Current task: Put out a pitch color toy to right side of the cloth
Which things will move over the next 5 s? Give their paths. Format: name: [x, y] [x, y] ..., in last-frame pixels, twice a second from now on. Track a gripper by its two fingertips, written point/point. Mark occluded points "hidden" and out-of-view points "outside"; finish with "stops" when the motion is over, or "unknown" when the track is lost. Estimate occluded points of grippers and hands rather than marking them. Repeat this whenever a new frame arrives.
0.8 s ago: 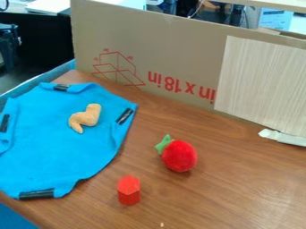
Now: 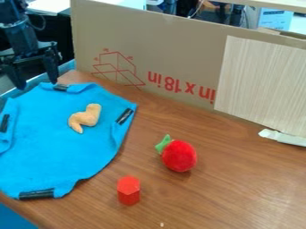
peach toy chicken wing: [85, 118] [85, 118] [85, 118] [85, 118] [85, 118] [84, 118] [81, 120] [79, 110] [96, 101] [133, 101] [163, 114]
black robot gripper: [22, 89]/[54, 83] [37, 95]/[69, 89] [52, 101]/[83, 96] [67, 107]/[97, 102] [72, 110]/[101, 104] [74, 113]/[101, 107] [77, 114]/[97, 111] [75, 103]/[95, 100] [91, 95]/[112, 91] [128, 94]/[148, 92] [159, 107]/[176, 104]

